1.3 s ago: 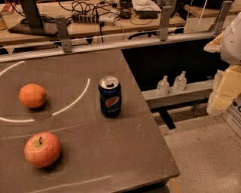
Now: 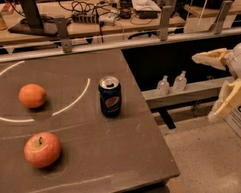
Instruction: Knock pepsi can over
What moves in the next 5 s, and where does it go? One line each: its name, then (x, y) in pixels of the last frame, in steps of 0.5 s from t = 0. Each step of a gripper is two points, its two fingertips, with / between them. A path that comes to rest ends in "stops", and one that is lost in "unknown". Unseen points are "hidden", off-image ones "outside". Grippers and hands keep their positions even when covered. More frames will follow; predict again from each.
robot gripper: (193, 58)/(211, 118) (190, 56)/(207, 117) (180, 57)/(191, 116) (160, 58)/(165, 113) (144, 60)/(146, 111) (138, 60)/(140, 110) (136, 60)/(137, 110) (129, 59)/(124, 108) (118, 62)/(113, 111) (109, 68)/(105, 112) (106, 73)/(103, 104)

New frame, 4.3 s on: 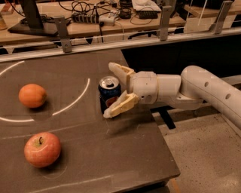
blue pepsi can: (110, 97) (112, 96) (114, 95) (102, 78) (91, 62) (79, 57) (74, 70) (74, 81) (78, 87) (82, 90) (82, 98)
robot gripper: (110, 66)/(105, 115) (107, 71)/(104, 107) (104, 77)/(102, 98) (88, 64)/(92, 87) (72, 51)/(83, 75) (60, 48)/(74, 74) (58, 62)/(71, 86) (58, 72)/(70, 96) (64, 77)/(73, 102) (68, 80)/(76, 106) (65, 72)/(82, 114)

